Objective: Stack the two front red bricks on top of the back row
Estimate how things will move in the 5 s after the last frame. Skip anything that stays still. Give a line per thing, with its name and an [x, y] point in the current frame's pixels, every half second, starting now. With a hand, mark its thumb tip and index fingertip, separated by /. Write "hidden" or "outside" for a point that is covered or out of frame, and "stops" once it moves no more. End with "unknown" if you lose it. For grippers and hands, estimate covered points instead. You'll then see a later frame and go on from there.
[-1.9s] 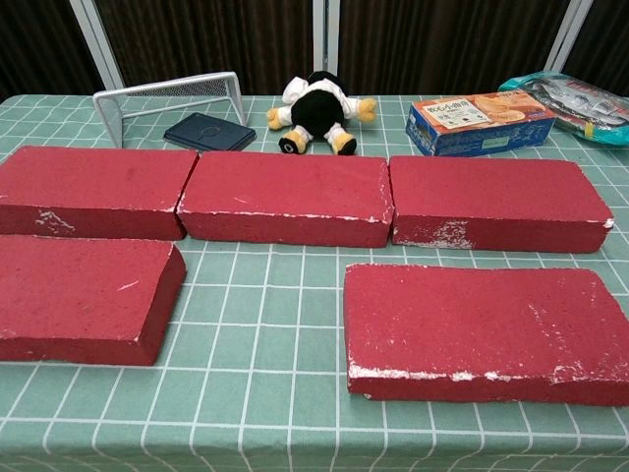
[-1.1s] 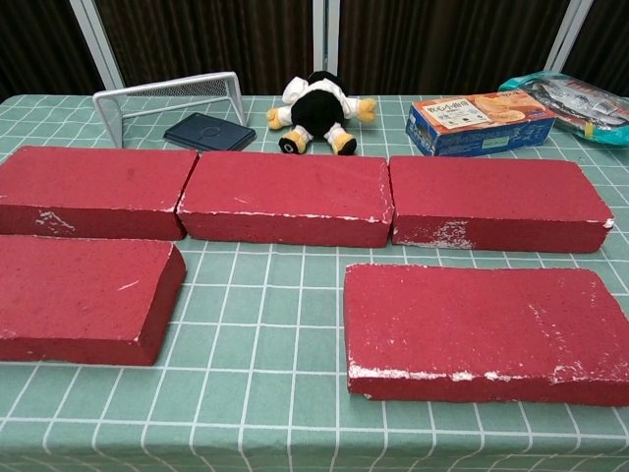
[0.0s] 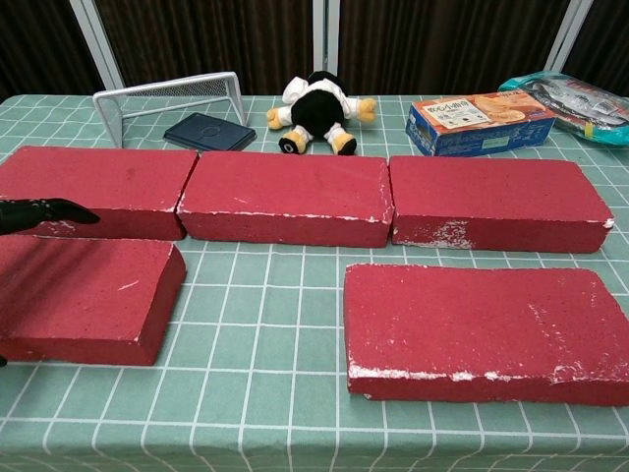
red brick: [75, 298] [75, 298] [75, 298] [75, 298] [75, 292] [74, 270] [86, 218] [129, 162] [164, 164] [170, 167] [174, 166]
left robot hand: [5, 362]/[98, 219] [32, 356]/[119, 227] [45, 356]/[128, 233] [52, 359]/[132, 235] [55, 351]/[132, 229] [45, 330]/[124, 203] [71, 273]/[145, 152] [152, 205]/[209, 107] [191, 201]/[239, 114] [200, 203]/[242, 121] [205, 202]/[246, 120]

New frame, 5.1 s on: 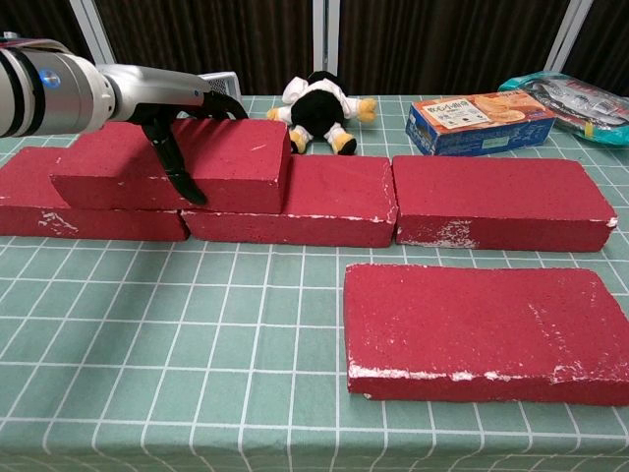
left robot hand: [205, 202]/[247, 119] [207, 205]/[250, 122] [207, 206]/[250, 123] [207, 207]/[252, 120] [207, 201]/[255, 113] [196, 190]/[247, 94] outside outside outside outside outside
right robot hand: outside outside outside outside outside outside outside [627, 383]/[514, 229] [551, 402]/[453, 252] [517, 391]/[440, 250] [509, 383]/[438, 247]

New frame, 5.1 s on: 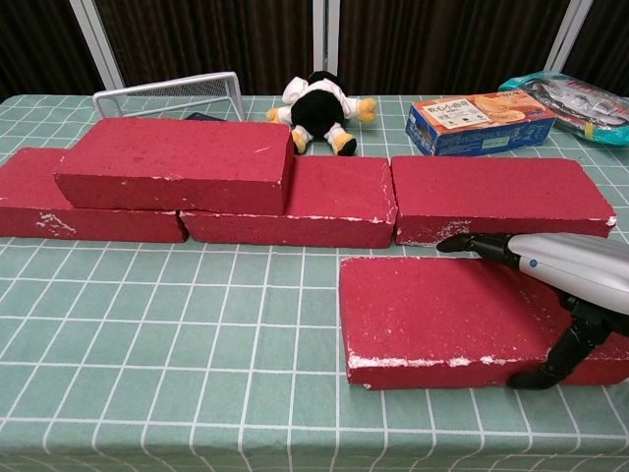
red brick: [178, 166] [178, 166] [178, 166] [178, 166] [178, 166] [178, 166] [178, 166] [175, 166] [172, 166] [168, 167] [163, 167]
red brick with chipped white edge: [484, 321] [483, 307] [474, 231] [450, 123] [424, 138] [409, 159] [404, 164] [400, 168] [395, 170] [391, 171] [387, 171]
right robot hand: [508, 382]/[437, 247] [512, 367]/[441, 225] [508, 290]/[438, 146] [477, 173]/[416, 46] [441, 180]/[393, 73] [425, 194]/[383, 98] [420, 199]/[377, 105] [416, 203]/[372, 110] [412, 205]/[370, 113] [407, 206]/[367, 114] [403, 208]/[362, 118]

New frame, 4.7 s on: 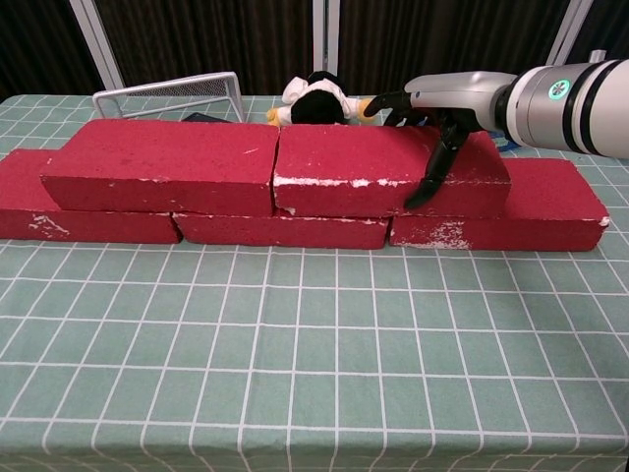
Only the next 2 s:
right robot hand: [405, 206]/[365, 114] [402, 209]/[361, 120] [422, 193]/[374, 95] [528, 154]/[526, 55] outside

